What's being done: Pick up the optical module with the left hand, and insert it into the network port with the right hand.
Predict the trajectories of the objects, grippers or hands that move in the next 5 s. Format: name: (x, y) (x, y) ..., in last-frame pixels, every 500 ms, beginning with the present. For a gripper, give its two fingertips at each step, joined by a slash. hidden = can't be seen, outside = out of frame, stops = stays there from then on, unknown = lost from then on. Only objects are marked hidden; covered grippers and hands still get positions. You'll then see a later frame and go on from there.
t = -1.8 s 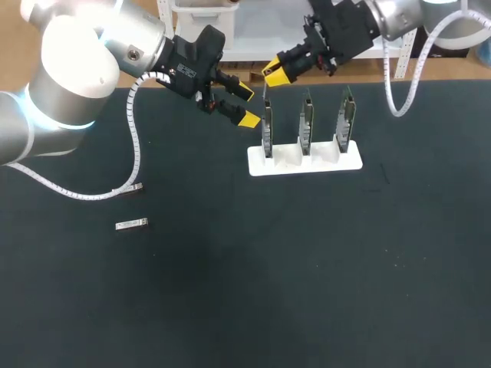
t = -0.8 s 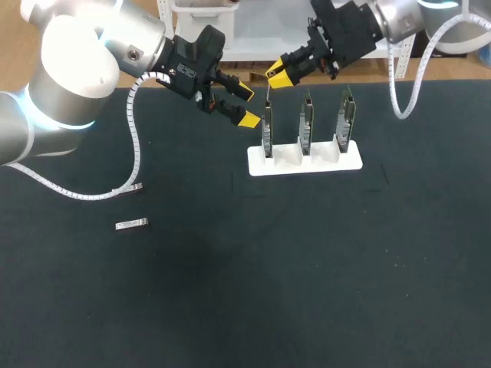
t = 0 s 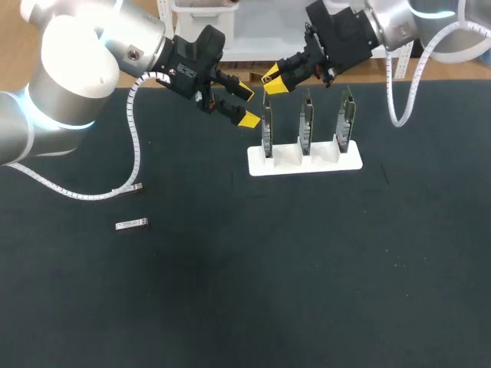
silver optical module: (265, 93) (268, 92) (269, 92) (268, 93) (268, 95) (268, 98) (267, 105) stops
robot's right gripper: (266, 88)/(265, 83) (267, 85)/(266, 81) (270, 87)/(268, 82) (268, 88)/(267, 83) (268, 92)/(266, 87) (268, 94)/(266, 88) (271, 101)/(265, 74) (281, 95)/(277, 75) (277, 84)/(277, 84) (269, 88)/(269, 88) (264, 90)/(264, 90)

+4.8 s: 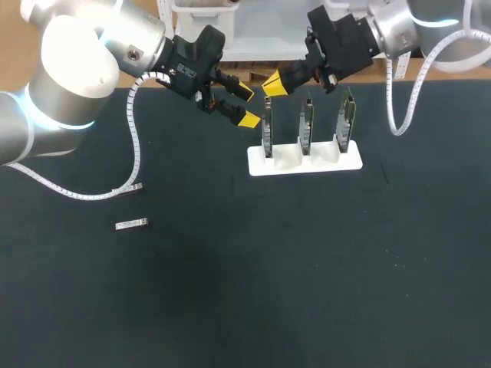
robot's right gripper: (265, 90)/(265, 90) (263, 90)/(263, 90) (262, 91)/(262, 91) (263, 94)/(263, 94) (263, 95)/(263, 95) (264, 96)/(264, 96) (264, 97)/(264, 97) (264, 96)/(264, 96) (267, 94)/(267, 93) (266, 89)/(266, 89) (281, 73)/(281, 73)

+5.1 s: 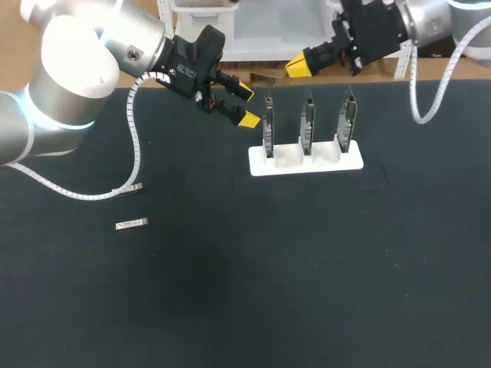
robot's left gripper: (251, 97)/(256, 122) (251, 97)/(256, 122) (251, 97)/(256, 122) (251, 97)/(256, 122) (251, 97)/(256, 122) (251, 97)/(256, 122) (248, 93)/(254, 118) (218, 113)/(229, 137) (181, 149)/(196, 172) (155, 157)/(168, 182) (131, 177)/(143, 200)
robot's right gripper: (288, 71)/(288, 71) (320, 63)/(320, 62) (332, 66)/(332, 66) (332, 73)/(332, 73) (329, 77)/(329, 75) (333, 87)/(325, 67) stops

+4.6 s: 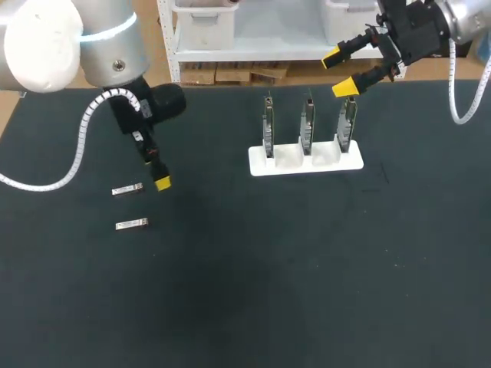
robot's left gripper: (151, 161)/(163, 186) (128, 178)/(140, 201) (123, 178)/(135, 202) (125, 176)/(136, 203) (126, 177)/(131, 207) (117, 181)/(124, 210) stops

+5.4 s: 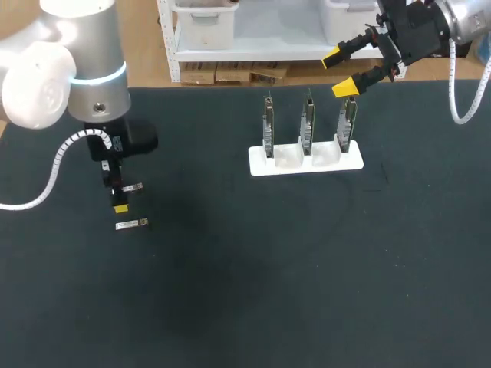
silver optical module: (127, 189) (127, 189) (128, 191) (135, 181) (151, 148) (166, 117) (180, 98) (198, 79) (222, 63) (228, 59) (237, 58)
robot's left gripper: (117, 180)/(121, 209) (119, 181)/(122, 210) (120, 192)/(121, 200) (126, 189)/(126, 193) (145, 148)/(145, 153) (156, 126)/(155, 131) (163, 119)/(162, 123) (201, 86)/(200, 91) (225, 68)/(224, 73) (227, 65)/(225, 70) (229, 64)/(227, 68)

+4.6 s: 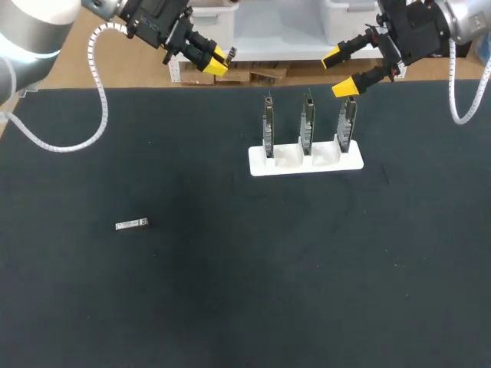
silver optical module: (229, 58) (239, 58) (252, 71) (265, 84) (253, 77) (255, 75) (267, 74) (276, 69) (280, 68) (284, 67) (287, 66)
silver optical module: (132, 225) (132, 225) (132, 225) (132, 225) (132, 225) (132, 225) (132, 225) (129, 216) (128, 214) stops
robot's left gripper: (227, 65)/(225, 70) (235, 66)/(234, 70) (252, 87)/(251, 91) (259, 93)/(259, 98) (241, 87)/(241, 92) (255, 80)/(256, 85) (271, 79)/(271, 84) (280, 75)/(279, 80) (281, 75)/(279, 80) (287, 71)/(285, 76) (293, 75)/(292, 80)

